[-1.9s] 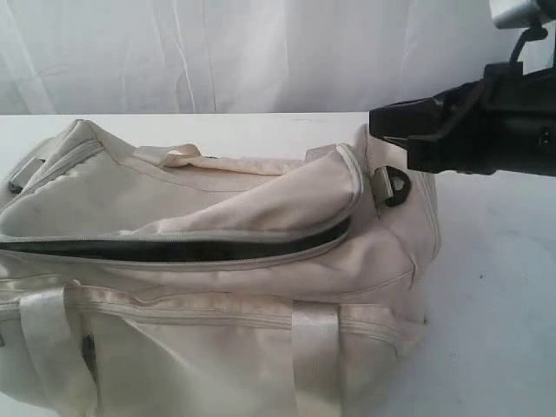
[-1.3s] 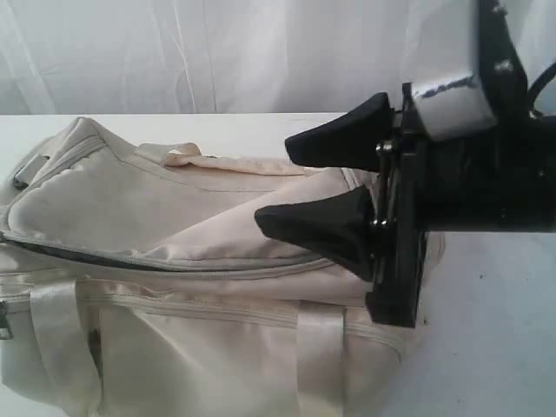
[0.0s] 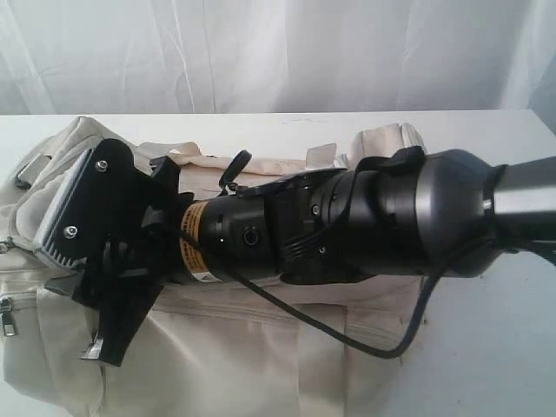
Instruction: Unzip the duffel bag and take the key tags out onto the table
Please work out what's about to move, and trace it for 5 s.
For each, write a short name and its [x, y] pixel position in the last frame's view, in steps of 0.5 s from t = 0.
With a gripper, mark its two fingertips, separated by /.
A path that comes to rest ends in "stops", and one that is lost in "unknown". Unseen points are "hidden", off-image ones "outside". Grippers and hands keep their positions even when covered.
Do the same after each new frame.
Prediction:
robot's left gripper: outside outside outside outside outside outside outside outside outside/[2, 113] [14, 100]/[23, 107] [30, 94]/[39, 101]
robot's right gripper: [50, 288]/[75, 231] [65, 265]/[72, 249] [66, 246]/[68, 242] [65, 237]/[67, 233] [64, 242]/[66, 238] [48, 254]/[50, 250] [50, 252]/[52, 248] [62, 248]/[64, 244] [77, 242]/[80, 235] [34, 227]/[66, 173] [67, 191]/[92, 153]

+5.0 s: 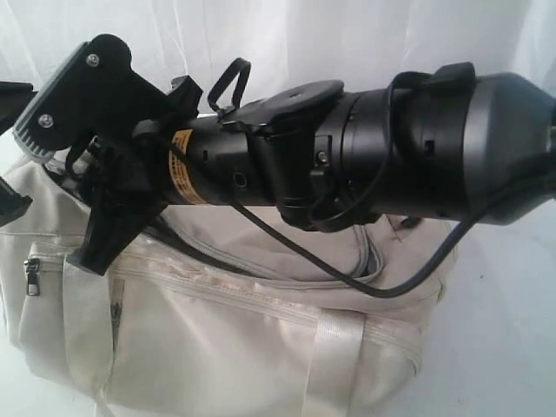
robot's left gripper: [30, 94]/[39, 101] [18, 92]/[26, 98] [27, 113]/[34, 119] [9, 113]/[16, 118] [19, 121]/[26, 127] [43, 101]/[50, 107] [58, 94]/[65, 100] [53, 89]/[63, 96] outside/[5, 133] outside/[1, 154] outside/[1, 141]
robot's right gripper: [67, 191]/[92, 153] [72, 167]/[73, 166] [65, 175]/[66, 173] [60, 178]/[61, 177] [79, 196]/[80, 195] [80, 189]/[81, 188] [102, 175]/[103, 173] [102, 174]/[103, 173] [88, 181]/[89, 179] [68, 203]/[80, 188] [43, 190]/[87, 129]

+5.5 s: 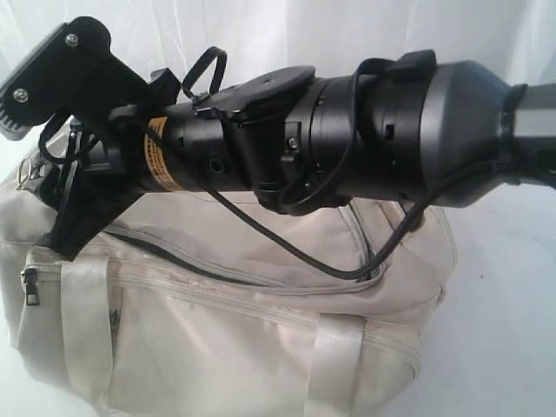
robot's left gripper: outside outside outside/[9, 234] outside/[26, 241] [2, 236]/[17, 240] stops
robot's right gripper: [30, 190]/[74, 133] outside/[45, 93] outside/[29, 108] outside/[39, 127] outside/[33, 134] outside/[19, 144] [17, 160]/[18, 159] [50, 143]/[51, 143] [24, 129]/[42, 119] [5, 195]/[39, 149] [22, 184]/[48, 158]

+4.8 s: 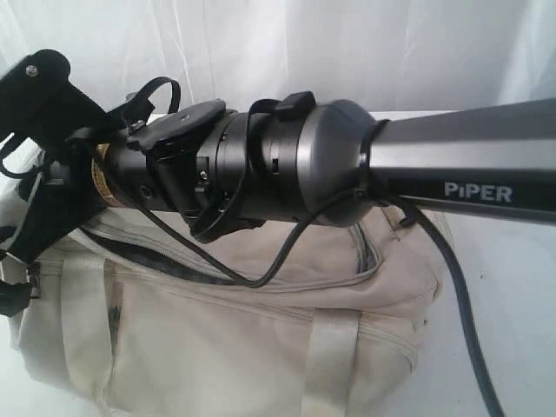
robot's right gripper: [24, 187]/[56, 151] [15, 186]/[44, 163] outside/[37, 166] outside/[18, 178] outside/[29, 156] [28, 169]/[65, 155] [42, 168]/[78, 160] [47, 192]/[93, 188] [18, 180]/[64, 182] [13, 189]/[48, 191] [23, 175]/[55, 177]

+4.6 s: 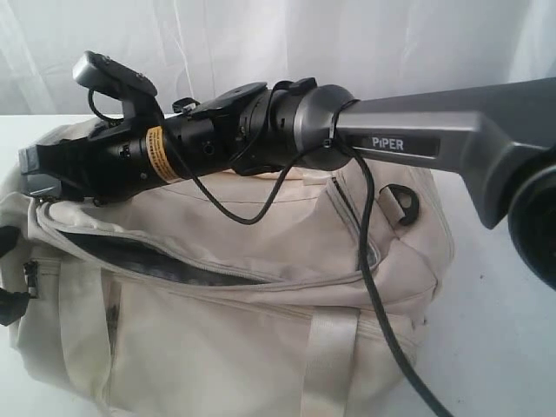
robot's left gripper: [1, 231]/[16, 236] [1, 231]/[16, 236] [1, 231]/[16, 236] [7, 228]/[21, 233] [13, 218]/[27, 223] [11, 181]/[67, 211] [47, 170]/[90, 224] [74, 176]/[107, 229] [95, 197]/[99, 203] [88, 175]/[112, 217] [116, 175]/[136, 218]
robot's right gripper: [14, 189]/[45, 191] [26, 170]/[58, 172] [65, 143]/[93, 148] [88, 131]/[115, 136] [80, 130]/[107, 134] [64, 129]/[91, 134] [39, 109]/[66, 116] [39, 109]/[66, 116] [40, 109]/[67, 116] [50, 104]/[77, 113] [42, 107]/[68, 116]

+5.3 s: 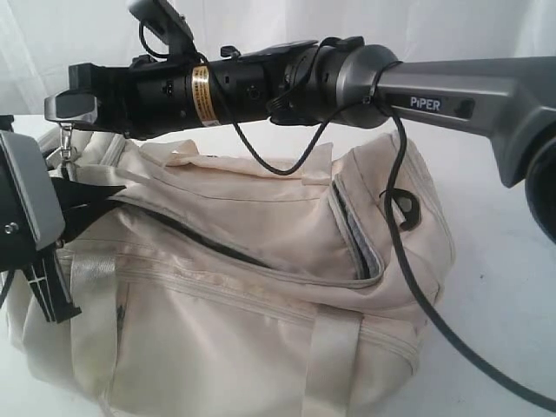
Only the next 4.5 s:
cream duffel bag: [223, 273] [222, 274] [222, 273] [222, 273] [222, 272] [221, 271] [221, 270] [221, 268] [221, 265] [221, 251]
robot's left gripper: [125, 194]/[129, 202] [96, 194]/[101, 201] [90, 222]/[94, 229] [94, 233]/[98, 241] [82, 226]/[86, 233] [33, 174]/[40, 179] [40, 157]/[47, 160] [81, 110]/[87, 113] [100, 106]/[106, 109] [93, 117]/[129, 137]
robot's right gripper: [42, 108]/[68, 116] [57, 121]/[83, 127] [109, 104]/[133, 113] [161, 106]/[183, 114] [157, 104]/[206, 103] [90, 103]/[125, 85] [118, 150]/[137, 135] [151, 192]/[166, 156] [175, 151]/[177, 149] [226, 97]/[228, 96]

